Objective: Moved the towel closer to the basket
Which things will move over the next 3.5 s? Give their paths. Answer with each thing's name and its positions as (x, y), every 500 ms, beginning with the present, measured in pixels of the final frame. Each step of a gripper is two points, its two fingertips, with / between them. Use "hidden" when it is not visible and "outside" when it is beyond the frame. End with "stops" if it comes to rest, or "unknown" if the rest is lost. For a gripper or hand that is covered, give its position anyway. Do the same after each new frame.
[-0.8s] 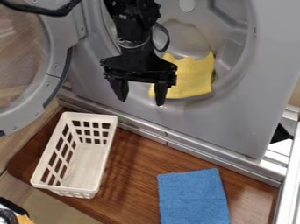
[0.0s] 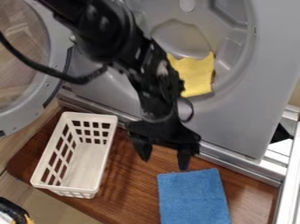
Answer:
blue towel: (193, 200) (193, 200) (195, 200) (187, 191) (176, 181) (170, 177) stops
black robot gripper: (145, 160)/(183, 170) (157, 195)/(194, 206) (174, 209)/(208, 220) (171, 201)/(204, 209) (155, 181)/(186, 186) (137, 163)/(167, 165) (131, 153)/(163, 156) (129, 150)/(162, 153)

